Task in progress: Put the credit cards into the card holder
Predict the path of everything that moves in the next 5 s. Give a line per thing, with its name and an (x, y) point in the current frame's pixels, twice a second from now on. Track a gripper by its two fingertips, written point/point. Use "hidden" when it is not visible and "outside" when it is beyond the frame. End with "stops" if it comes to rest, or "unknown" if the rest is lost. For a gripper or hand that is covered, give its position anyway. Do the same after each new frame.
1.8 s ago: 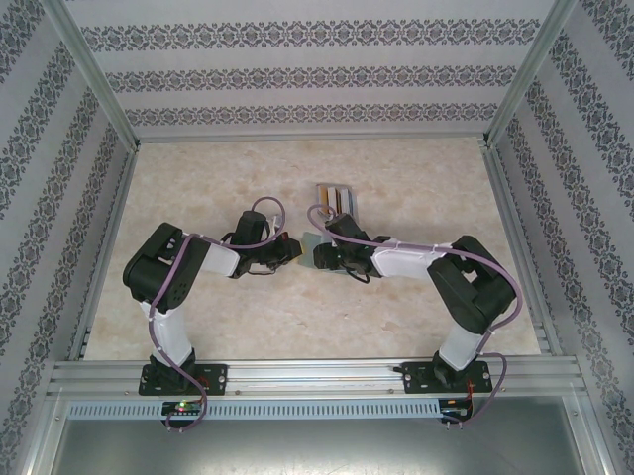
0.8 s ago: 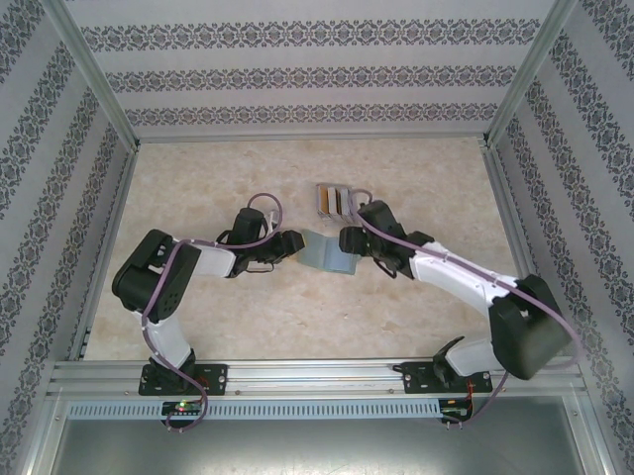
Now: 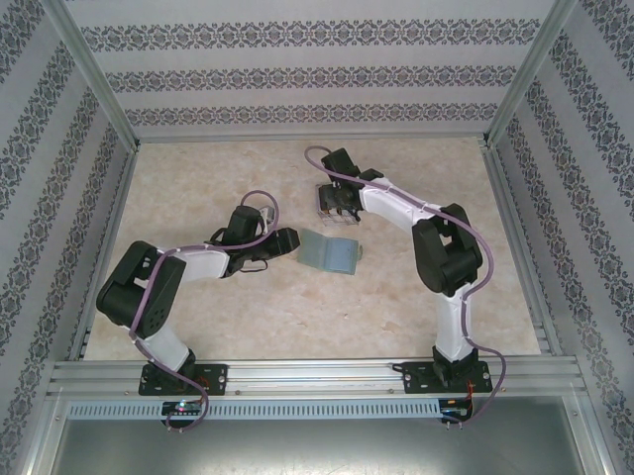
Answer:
clear plastic card rack: (338, 204) (343, 204) (351, 204) (354, 204) (354, 203) (354, 203) (354, 203) (354, 203) (358, 203) stops
robot's right gripper: (329, 200)/(350, 198) (339, 199)/(359, 195) (350, 193)/(361, 189) (350, 194)/(360, 190) (352, 197)/(367, 192) (353, 196)/(366, 189) (355, 195)/(361, 192) (356, 195)/(357, 194) (356, 193)/(357, 193) (358, 194)/(362, 193) (361, 195)/(367, 193)

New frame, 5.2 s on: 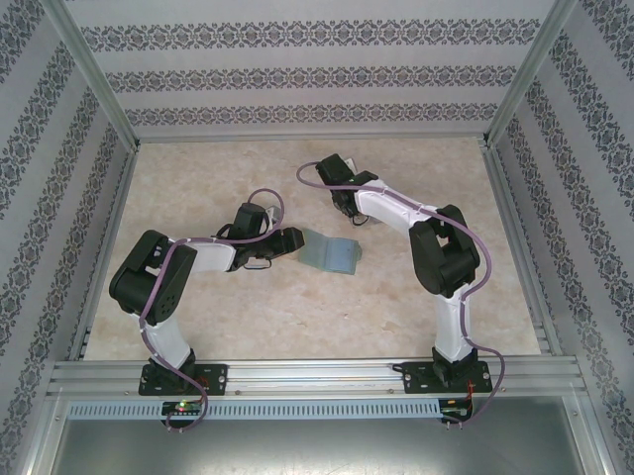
clear plastic card rack: (362, 204) (362, 204) (365, 204) (367, 204) (370, 205) (372, 205) (373, 206) stops
robot's right gripper: (362, 195)/(366, 194) (364, 194)/(366, 193) (362, 196)/(363, 195) (366, 191)/(366, 191) (367, 191)/(368, 191) (369, 196)/(369, 195) (371, 199)/(383, 194) (371, 200)/(387, 195) (368, 205)/(385, 202) (367, 205)/(384, 203) (378, 204)/(396, 200)

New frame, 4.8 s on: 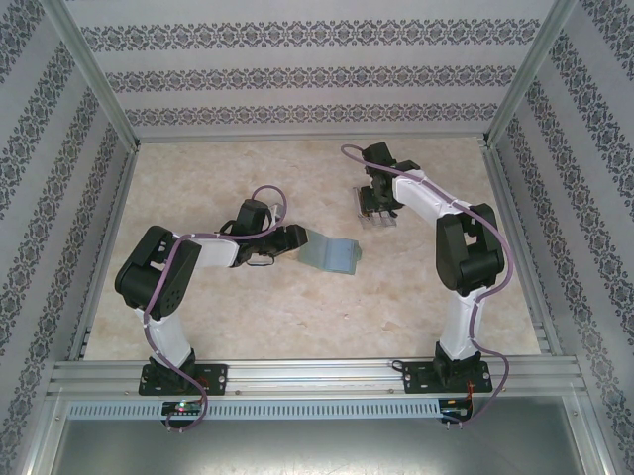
clear plastic card rack: (374, 207) (381, 206) (386, 205) (387, 205) stops
robot's right gripper: (371, 206)/(389, 203) (384, 201)/(400, 197) (387, 199)/(401, 195) (384, 200)/(401, 195) (387, 199)/(404, 194) (387, 195)/(402, 190) (389, 194)/(392, 193) (389, 193)/(390, 193) (382, 192)/(392, 189) (368, 197)/(387, 191) (380, 194)/(398, 188)

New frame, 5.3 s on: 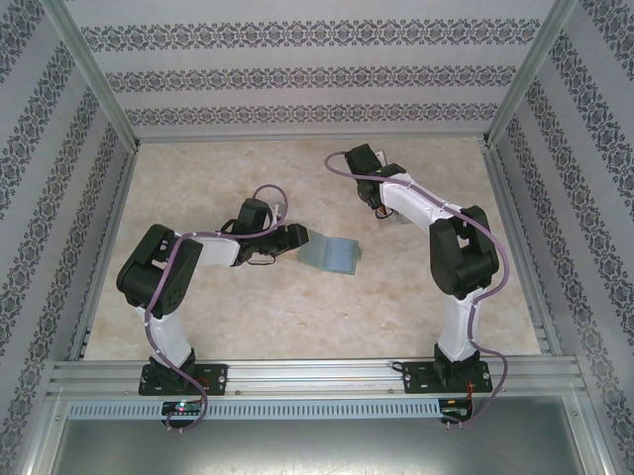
clear plastic card rack: (391, 205) (391, 205) (392, 205) (394, 205) (395, 205) (397, 205) (399, 204) (401, 204) stops
robot's right gripper: (384, 192)/(400, 186) (364, 194)/(385, 187) (380, 196)/(400, 188) (383, 190)/(404, 183) (391, 189)/(399, 186) (392, 190)/(398, 188) (391, 193)/(397, 191) (393, 192)/(395, 192) (394, 194)/(404, 191) (390, 198)/(405, 195) (394, 198)/(410, 195)

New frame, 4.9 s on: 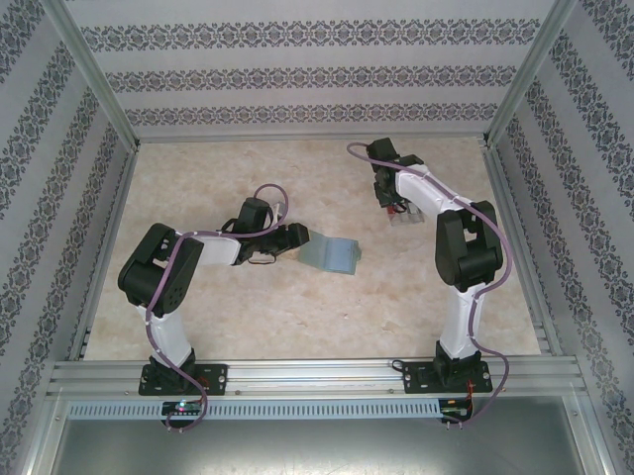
clear plastic card rack: (404, 204) (406, 204) (407, 204) (407, 204) (408, 204) (409, 204) (412, 203) (414, 203) stops
red credit card: (391, 202) (393, 201) (390, 201) (382, 206) (372, 214) (372, 214) (372, 214) (372, 214) (372, 214) (372, 214) hidden
red credit card: hidden hidden (398, 201) (398, 201) (398, 202) (399, 202) (402, 201) (403, 200) hidden hidden (352, 229)
robot's right gripper: (393, 199)/(410, 195) (400, 195)/(411, 192) (400, 195)/(408, 194) (397, 197)/(409, 195) (392, 198)/(405, 196) (395, 200)/(410, 198) (402, 198)/(416, 196) (405, 195)/(411, 194) (401, 193)/(405, 192) (404, 193)/(406, 192) (381, 201)/(382, 200)

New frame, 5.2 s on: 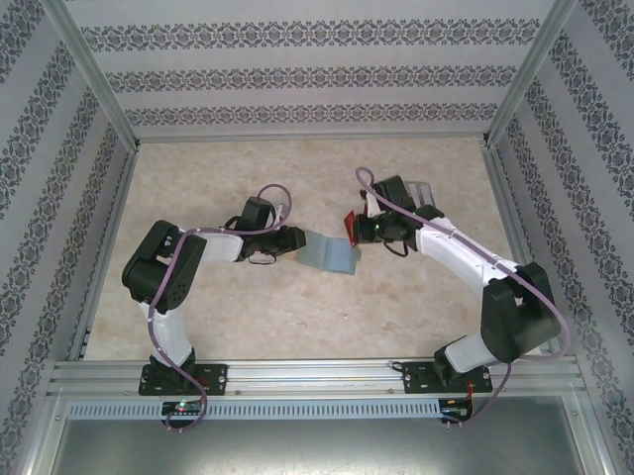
red credit card: (352, 229) (339, 254) (336, 256) (333, 253) stops
robot's right gripper: (356, 230)/(357, 230) (342, 256)/(343, 256) (339, 257)/(341, 257) (336, 249)/(341, 253) (336, 250)/(337, 251) (335, 251)/(337, 253) (332, 252)/(335, 254) (334, 252)/(338, 255) (334, 253)/(334, 253) (333, 252)/(334, 253) (331, 248)/(336, 253)

